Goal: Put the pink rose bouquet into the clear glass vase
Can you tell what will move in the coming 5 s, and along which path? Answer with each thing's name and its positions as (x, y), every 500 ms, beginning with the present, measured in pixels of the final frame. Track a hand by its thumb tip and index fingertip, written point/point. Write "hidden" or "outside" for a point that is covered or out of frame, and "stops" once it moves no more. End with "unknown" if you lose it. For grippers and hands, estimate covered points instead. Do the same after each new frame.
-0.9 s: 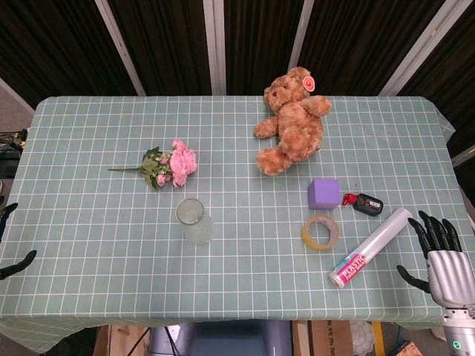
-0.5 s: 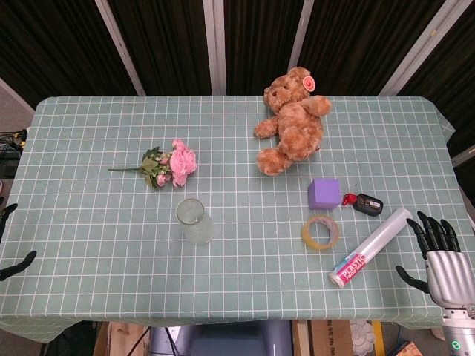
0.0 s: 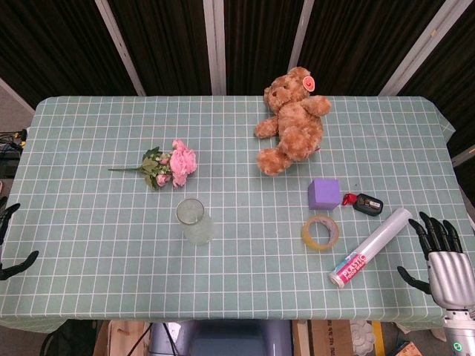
pink rose bouquet: (168, 165) (168, 165) (168, 165) (168, 165) (168, 165) (169, 166) (170, 167) (155, 153) (123, 134) (125, 143) (152, 162)
left robot hand: (37, 252)/(19, 205) (51, 239)/(39, 191) (90, 209)/(89, 158) (127, 191)/(132, 142) (150, 191)/(156, 145) (165, 188)/(172, 150) (172, 182)/(174, 151) (159, 169)/(158, 139) (126, 162)/(120, 134) (125, 178)/(119, 147) (150, 196)/(147, 163)
right robot hand: (399, 268)/(410, 220) (403, 267)/(416, 220) (405, 265)/(417, 218) (406, 263)/(419, 216) (409, 263)/(422, 216) (411, 262)/(426, 216) (413, 262)/(428, 216) (412, 263)/(426, 217) (408, 264)/(421, 217) stops

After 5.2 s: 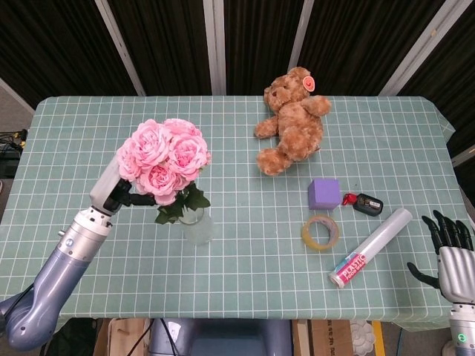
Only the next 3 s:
pink rose bouquet: (164, 168) (177, 177) (193, 192) (201, 200) stops
left robot hand: (162, 200)/(159, 168) (172, 204)/(171, 174) (182, 216)/(189, 171) (160, 216)/(169, 163) (121, 207)/(125, 154) (65, 230)/(56, 181) (56, 237)/(42, 190)
right robot hand: (408, 263)/(423, 217) (408, 263)/(423, 217) (408, 263)/(423, 217) (407, 263)/(422, 217) (406, 263)/(420, 217) (399, 263)/(410, 217) (394, 264)/(402, 217)

